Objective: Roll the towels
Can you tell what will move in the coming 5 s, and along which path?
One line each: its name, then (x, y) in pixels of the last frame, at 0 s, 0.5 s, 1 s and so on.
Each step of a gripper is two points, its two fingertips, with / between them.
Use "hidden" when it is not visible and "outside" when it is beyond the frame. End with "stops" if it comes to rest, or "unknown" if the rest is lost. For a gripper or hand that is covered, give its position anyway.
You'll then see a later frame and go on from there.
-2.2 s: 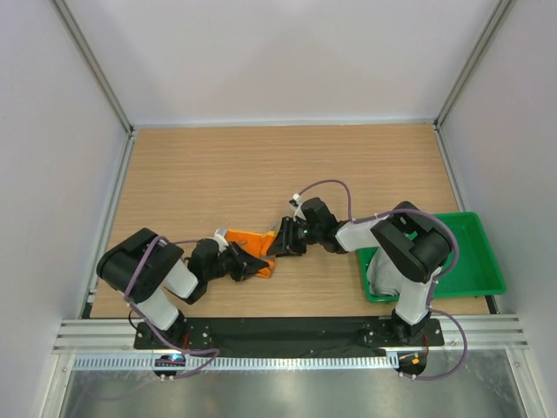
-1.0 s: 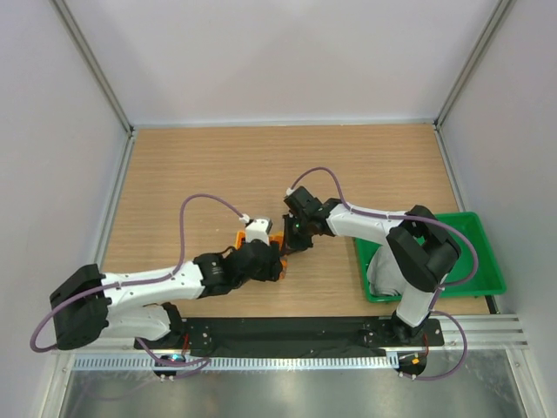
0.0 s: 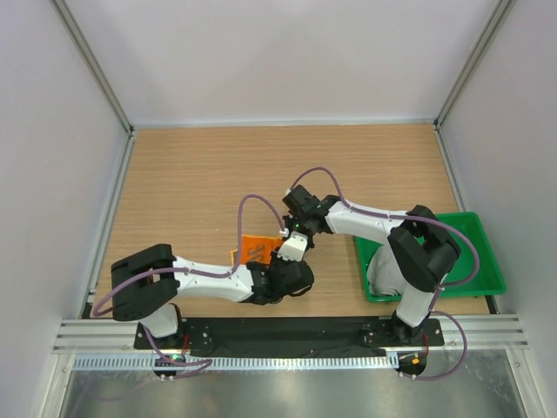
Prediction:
robot's left gripper: (282, 268)/(290, 271) (281, 275)/(284, 276) (276, 276)/(279, 277) (268, 272)/(270, 272) (267, 268)/(268, 267) (268, 268)/(269, 266) (271, 266)/(281, 264) (281, 271)/(296, 277) (286, 267)/(302, 275) (285, 274)/(292, 277) (280, 278)/(285, 280)
robot's right gripper: (285, 256)/(286, 256) (283, 251)/(296, 252) (298, 220)/(315, 224) (283, 250)/(297, 253) (275, 259)/(286, 262) (269, 258)/(272, 259) (279, 252)/(282, 253) (292, 258)/(296, 258) (290, 259)/(294, 259) (290, 261)/(294, 261) (276, 239)/(300, 241)

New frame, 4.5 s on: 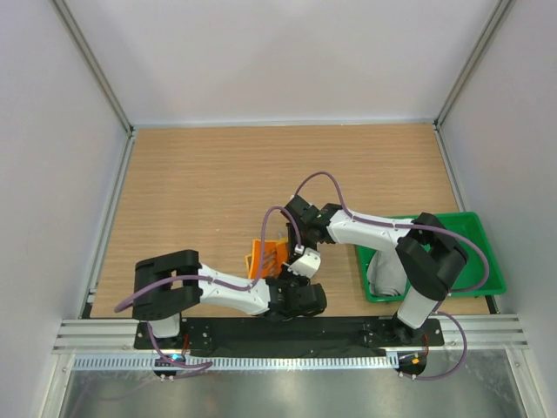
orange and grey towel: (270, 261) (266, 263) (275, 265) (284, 265) (278, 265) (275, 265) (272, 264) (279, 263) (285, 264) stops
robot's left gripper: (286, 275)/(291, 277) (280, 278)/(285, 280) (291, 284)/(295, 287) (288, 281)/(291, 281) (285, 280)/(287, 279) (284, 279)/(286, 277) (283, 278)/(285, 276) (288, 277)/(293, 274) (281, 277)/(293, 277) (287, 279)/(301, 285) (290, 278)/(306, 286)
robot's right gripper: (290, 261)/(294, 261) (275, 235)/(299, 237) (315, 201)/(339, 210) (324, 231)/(347, 240) (299, 255)/(316, 260) (287, 258)/(301, 263) (281, 260)/(284, 261) (291, 257)/(292, 258) (299, 259)/(300, 259) stops

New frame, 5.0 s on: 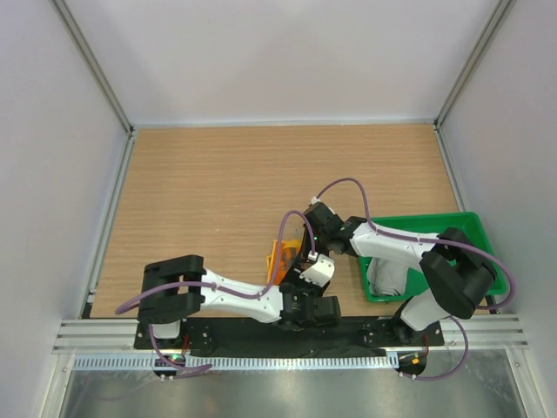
orange and grey towel: (285, 263) (285, 263) (285, 261) (276, 257) (269, 257) (269, 257) (267, 257) (287, 239) (326, 220) (377, 237) (356, 242)
green plastic tray: (430, 256) (430, 256) (430, 256) (430, 256) (430, 256) (430, 256) (430, 256) (430, 256) (430, 256) (430, 256) (409, 254)
rolled grey towel: (388, 270) (388, 270) (388, 270) (388, 270) (388, 270) (388, 270) (388, 270) (388, 270) (388, 270) (388, 270) (374, 269)
robot's left gripper: (290, 277)/(307, 287) (291, 280)/(306, 289) (288, 279)/(295, 282) (279, 280)/(284, 281) (272, 281)/(273, 281) (273, 281)/(273, 281) (273, 280)/(273, 280) (272, 278)/(286, 280) (266, 273)/(282, 277) (264, 274)/(279, 277) (261, 269)/(276, 272)
robot's right gripper: (299, 260)/(300, 260) (298, 260)/(299, 260) (296, 258)/(301, 259) (296, 232)/(316, 237) (283, 254)/(299, 258) (270, 259)/(287, 262) (260, 266)/(271, 266) (267, 260)/(271, 261) (326, 220)/(331, 221) (374, 237)/(380, 237) (337, 246)/(343, 247)

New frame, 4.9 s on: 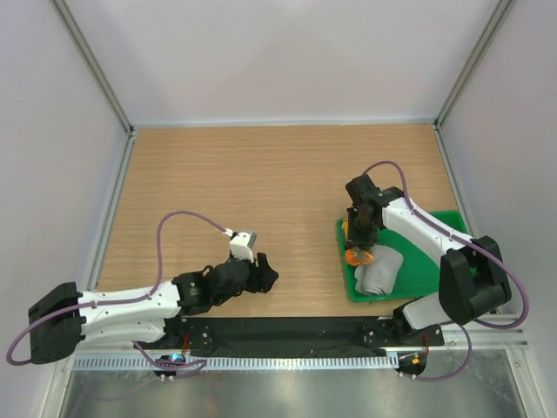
orange and grey towel: (356, 243) (358, 238) (359, 234) (342, 245) (333, 251) (337, 252) stops
green plastic tray: (413, 255) (389, 251) (364, 247) (359, 246) stops
rolled grey towel: (379, 270) (355, 266) (332, 261) (318, 260) stops
robot's left gripper: (262, 269)/(277, 273) (252, 266)/(267, 269) (248, 266)/(264, 268) (249, 266)/(264, 268) (248, 266)/(263, 268) (248, 266)/(263, 269) (248, 265)/(263, 268) (249, 260)/(264, 263) (234, 246)/(262, 251) (215, 236)/(246, 239) (204, 233)/(236, 234)
robot's right gripper: (349, 249)/(355, 249) (302, 230)/(307, 231) (350, 222)/(355, 224) (339, 252)/(344, 254) (328, 256)/(332, 258) (332, 258)/(341, 262) (336, 247)/(359, 255) (341, 239)/(367, 247) (343, 237)/(370, 244) (346, 241)/(376, 247) (349, 241)/(381, 246)

